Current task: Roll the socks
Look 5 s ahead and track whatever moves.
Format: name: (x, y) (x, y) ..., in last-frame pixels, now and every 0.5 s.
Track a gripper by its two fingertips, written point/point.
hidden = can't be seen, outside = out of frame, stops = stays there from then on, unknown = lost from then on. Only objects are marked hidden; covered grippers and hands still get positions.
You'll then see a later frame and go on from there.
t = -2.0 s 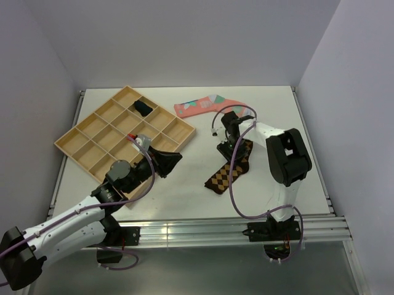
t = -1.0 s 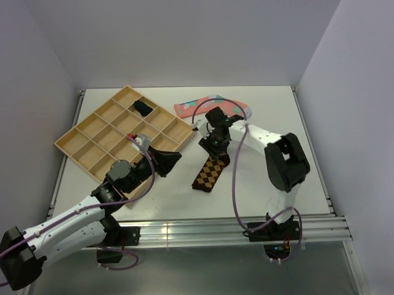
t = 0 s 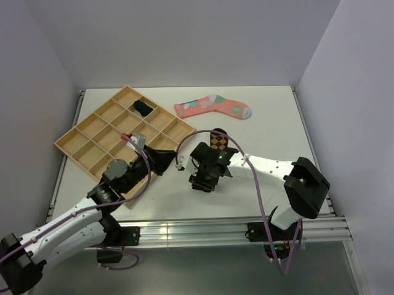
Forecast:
brown argyle sock: (212, 161) (213, 161) (214, 161) (216, 160) (218, 158) (220, 157) stops
robot's left gripper: (173, 151)/(175, 151) (173, 151)/(174, 151) (175, 150)/(176, 151) (183, 153)/(183, 153) (195, 165)/(195, 165) (207, 170)/(208, 172) (212, 174)/(214, 176) (214, 176)/(216, 179) (215, 178)/(216, 181) (214, 177)/(216, 179) (216, 177)/(216, 177)
robot's right gripper: (205, 189)/(207, 181) (202, 190)/(203, 185) (207, 189)/(207, 189) (211, 184)/(211, 184) (216, 183)/(216, 183) (218, 183)/(218, 183) (218, 182)/(218, 182) (219, 181)/(219, 181) (220, 181)/(220, 181) (220, 180)/(220, 180) (221, 177)/(222, 177)

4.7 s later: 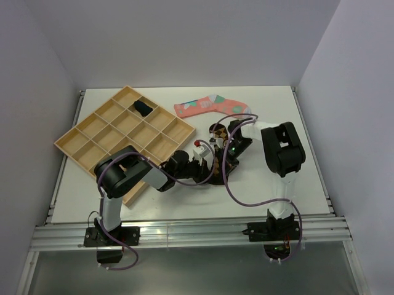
brown argyle sock: (220, 155) (219, 155) (216, 161) (215, 161) (216, 162) (217, 162) (217, 162) (217, 162) (217, 162) (215, 162) (213, 161)
robot's left gripper: (216, 177)/(216, 178) (214, 177)/(214, 177) (213, 184)/(213, 184) (215, 186)/(215, 186) (215, 188)/(215, 188) (215, 188)/(215, 188) (215, 188)/(215, 188) (215, 188)/(215, 188) (215, 188)/(215, 188) (213, 187)/(213, 187) (208, 182)/(211, 180)
robot's right gripper: (220, 179)/(220, 179) (223, 171)/(225, 170) (234, 164)/(236, 162) (232, 176)/(233, 175) (222, 189)/(222, 187) (221, 195)/(220, 193) (219, 193)/(219, 190) (219, 192)/(219, 185) (220, 193)/(219, 186) (217, 189)/(217, 187) (221, 188)/(221, 187)

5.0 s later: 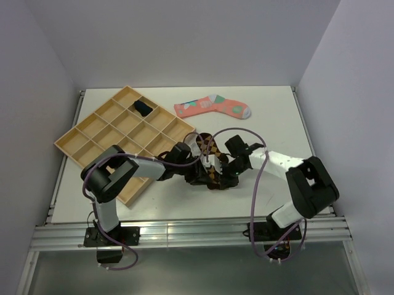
brown argyle sock: (213, 161) (215, 163) (216, 164) (217, 164) (217, 165) (217, 165) (217, 169) (218, 172) (219, 172) (219, 171) (219, 168)
robot's left gripper: (207, 182)/(211, 180) (204, 175)/(208, 174) (216, 175)/(219, 177) (220, 183)/(222, 184) (222, 184)/(222, 184) (217, 184)/(217, 184) (218, 191)/(218, 191) (217, 194)/(217, 194) (218, 195)/(218, 195) (217, 193)/(218, 193) (218, 186)/(219, 185)
robot's right gripper: (221, 188)/(221, 187) (223, 188)/(223, 187) (224, 187)/(224, 187) (225, 187)/(225, 187) (226, 187)/(226, 186) (226, 177)/(228, 173) (236, 180)/(238, 173) (227, 197)/(227, 189) (223, 203)/(222, 195) (221, 197)/(221, 195) (224, 191)/(224, 189)

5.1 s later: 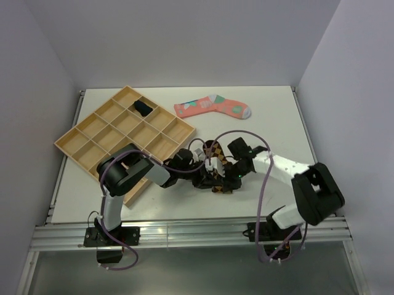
brown argyle sock: (219, 167) (223, 168) (227, 169) (228, 170) (228, 170) (228, 170) (222, 175) (225, 177) stops
robot's left gripper: (218, 185)/(219, 184) (214, 176)/(215, 176) (217, 176)/(220, 177) (223, 180)/(226, 184) (225, 183)/(228, 187) (228, 183)/(228, 183) (222, 186)/(222, 186) (228, 188)/(228, 188) stops
robot's right gripper: (224, 190)/(223, 189) (228, 188)/(227, 188) (230, 190)/(230, 189) (231, 190)/(231, 189) (231, 189)/(231, 189) (231, 184)/(232, 182) (233, 169)/(236, 165) (239, 172)/(242, 166) (236, 189)/(237, 181) (236, 197)/(236, 186) (235, 197)/(234, 187)

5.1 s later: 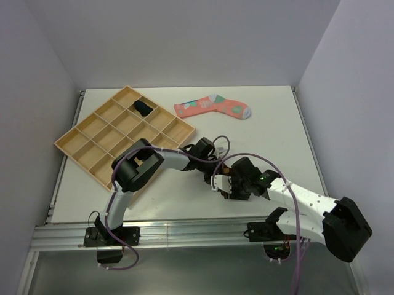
brown argyle sock: (226, 178) (222, 173) (219, 171) (220, 169) (223, 170) (223, 171) (223, 172) (223, 173) (223, 175) (221, 176) (220, 176)
robot's left gripper: (227, 188)/(227, 188) (223, 186)/(224, 186) (216, 181)/(218, 179) (210, 176)/(214, 177) (222, 171)/(227, 176) (220, 175)/(224, 180) (223, 180)/(225, 182) (224, 182)/(224, 182) (224, 185)/(224, 185) (224, 188)/(224, 188) (224, 189)/(224, 189)
robot's right gripper: (234, 196)/(234, 188) (230, 191)/(230, 190) (227, 189)/(227, 188) (227, 186)/(227, 186) (228, 186)/(228, 185) (228, 186)/(228, 186) (228, 186)/(229, 186) (230, 178)/(233, 175) (238, 176)/(241, 169) (233, 196)/(233, 184) (231, 198)/(229, 187)

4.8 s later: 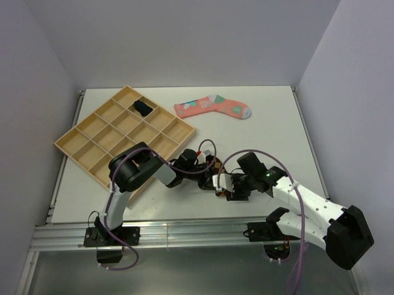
brown argyle sock: (220, 176) (220, 176) (221, 176) (222, 175) (223, 174) (222, 174) (221, 175) (221, 175) (220, 175) (215, 179) (212, 182)
robot's left gripper: (224, 189)/(224, 189) (223, 189)/(223, 189) (218, 182)/(220, 181) (205, 182)/(205, 182) (214, 179)/(218, 181) (218, 179)/(222, 183) (218, 179)/(222, 185) (218, 180)/(223, 186) (221, 183)/(223, 184) (216, 188)/(217, 189) (215, 189)/(217, 190)
robot's right gripper: (232, 198)/(230, 185) (229, 195)/(228, 191) (229, 193)/(228, 190) (227, 188)/(227, 186) (225, 188)/(226, 187) (225, 188)/(225, 187) (225, 189)/(225, 188) (225, 188)/(225, 187) (225, 188)/(226, 187) (223, 177)/(225, 173) (214, 162)/(218, 158)

